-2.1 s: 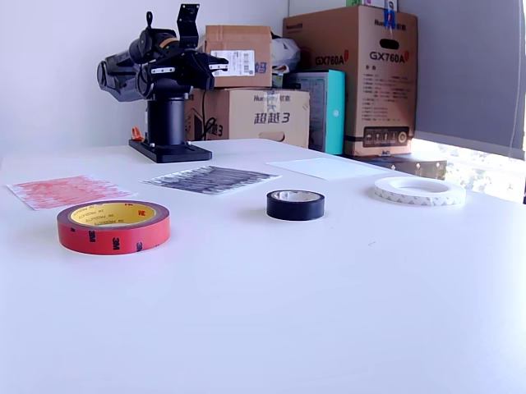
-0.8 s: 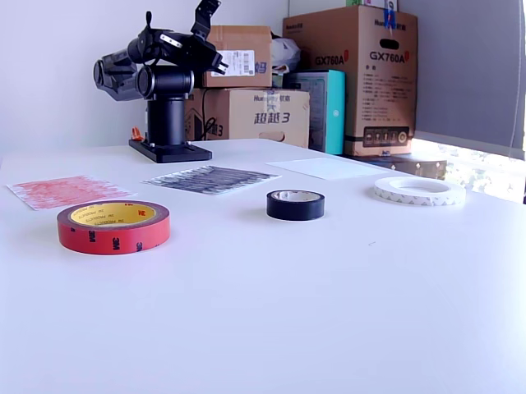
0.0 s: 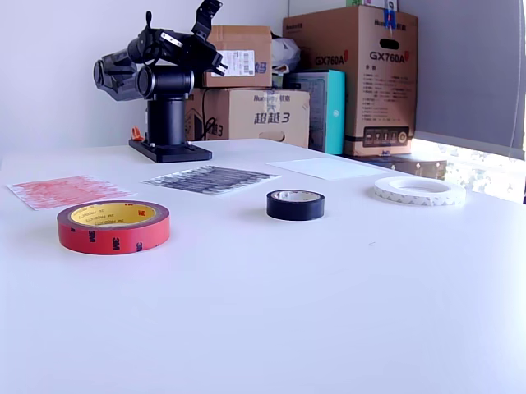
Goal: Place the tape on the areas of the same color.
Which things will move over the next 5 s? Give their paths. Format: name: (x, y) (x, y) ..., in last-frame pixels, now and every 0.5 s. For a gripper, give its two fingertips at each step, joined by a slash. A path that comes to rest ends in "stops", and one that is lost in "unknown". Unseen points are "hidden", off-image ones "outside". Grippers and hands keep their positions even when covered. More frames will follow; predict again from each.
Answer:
black robot gripper: (210, 69)/(215, 68) (210, 69)/(215, 68) (213, 62)/(217, 61) (216, 50)/(220, 49) (218, 13)/(222, 12) outside outside outside outside outside (332, 28)/(337, 26)

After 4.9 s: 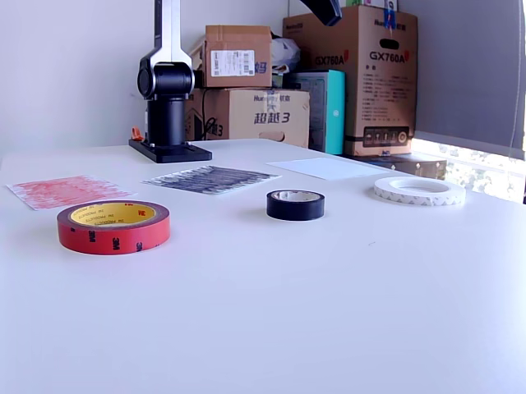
black robot gripper: (331, 24)/(337, 21) (333, 46)/(339, 43) (337, 63)/(343, 61) (335, 87)/(341, 85) (343, 116)/(350, 113) (379, 137)/(387, 135) (379, 143)/(388, 139) (377, 152)/(391, 149) (375, 162)/(393, 159) (373, 172)/(395, 168) (368, 176)/(397, 171)

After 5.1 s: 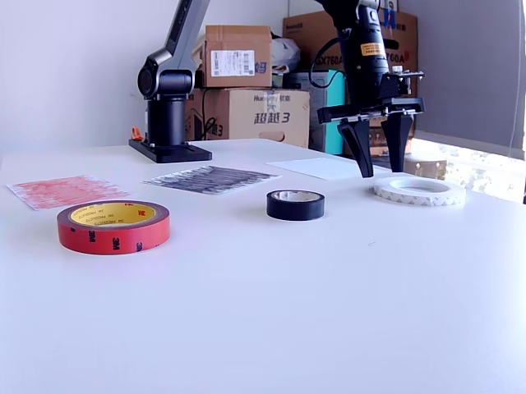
white tape roll: (419, 190) (419, 190) (415, 190) (412, 190) (412, 188) (412, 186) (394, 188) (370, 190) stops
black robot gripper: (367, 176)/(398, 172) (367, 188)/(398, 182) (361, 190)/(392, 184) (365, 189)/(395, 183) (369, 189)/(392, 184) (372, 189)/(390, 185) (371, 169)/(384, 166) (370, 141)/(376, 140) (363, 157)/(376, 155) (334, 172)/(362, 169) (318, 178)/(346, 176)

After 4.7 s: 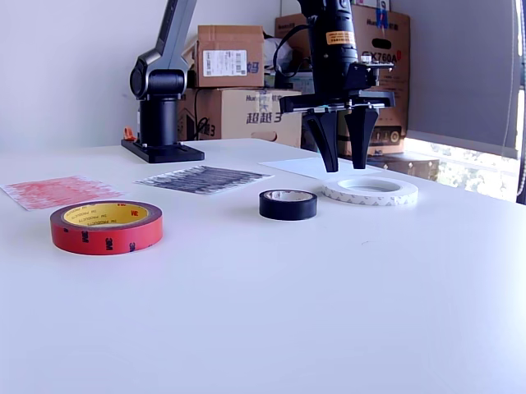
white tape roll: (370, 190) (370, 190) (370, 190) (370, 190) (370, 190) (370, 190) (370, 190) (366, 190) (363, 188) (365, 134) (347, 121)
black robot gripper: (332, 172)/(359, 168) (309, 183)/(338, 181) (311, 178)/(339, 175) (314, 178)/(341, 176) (317, 181)/(342, 178) (324, 181)/(350, 178) (323, 191)/(347, 188) (320, 195)/(342, 192) (319, 195)/(339, 191) (327, 140)/(344, 136) (317, 127)/(331, 125)

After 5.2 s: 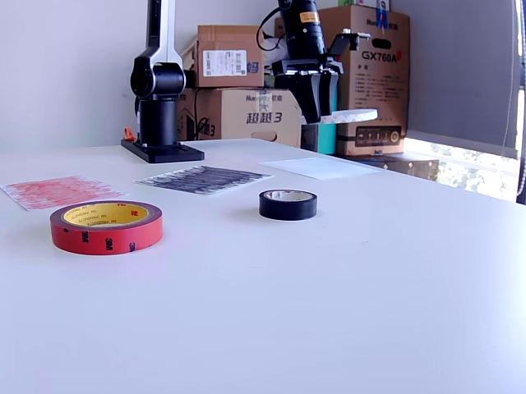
white tape roll: (339, 117) (333, 139) (324, 153) (324, 154) (326, 153) (325, 156) (321, 164) stops
black robot gripper: (313, 122)/(325, 120) (308, 145)/(320, 143) (299, 160)/(311, 158) (299, 161)/(311, 158) (301, 160)/(314, 157) (301, 159)/(315, 157) (298, 158)/(315, 156) (304, 137)/(327, 135) (278, 127)/(310, 124) (215, 150)/(255, 148) (209, 169)/(250, 167)

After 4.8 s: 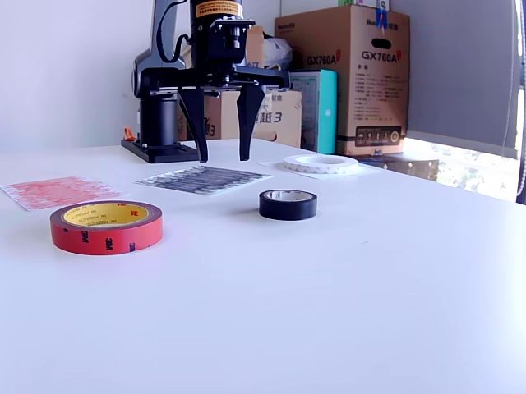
black tape roll: (288, 205) (288, 205) (288, 205) (288, 205) (288, 205) (288, 205) (286, 197) (283, 177) (280, 157) (272, 136) (244, 144)
black robot gripper: (203, 162)/(244, 160) (218, 180)/(259, 178) (241, 186)/(281, 183) (246, 187)/(286, 185) (243, 195)/(282, 192) (243, 205)/(281, 202) (243, 202)/(278, 199) (245, 181)/(273, 178) (248, 160)/(268, 157) (244, 138)/(259, 136) (221, 145)/(234, 143)

